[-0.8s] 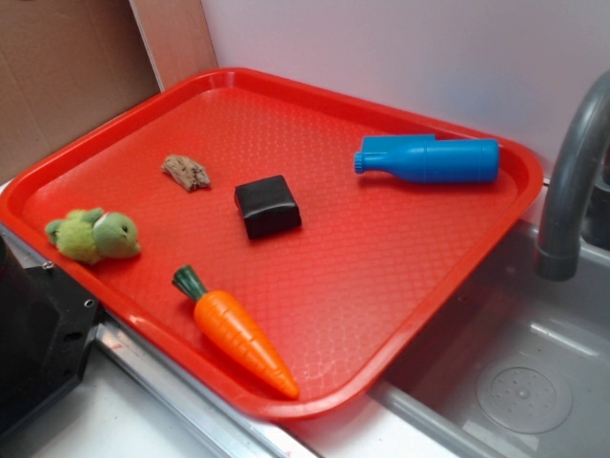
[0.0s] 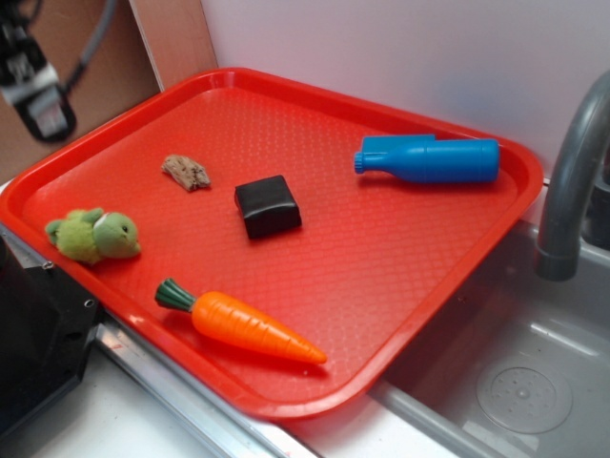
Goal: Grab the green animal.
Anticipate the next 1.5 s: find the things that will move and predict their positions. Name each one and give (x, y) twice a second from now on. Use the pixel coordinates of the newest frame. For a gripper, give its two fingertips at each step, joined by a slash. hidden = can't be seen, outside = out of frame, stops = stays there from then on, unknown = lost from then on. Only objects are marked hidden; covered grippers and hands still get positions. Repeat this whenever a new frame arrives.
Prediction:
robot's right gripper: (45, 64)/(72, 91) (91, 155)/(115, 189) (113, 214)/(134, 247) (121, 216)/(137, 239)

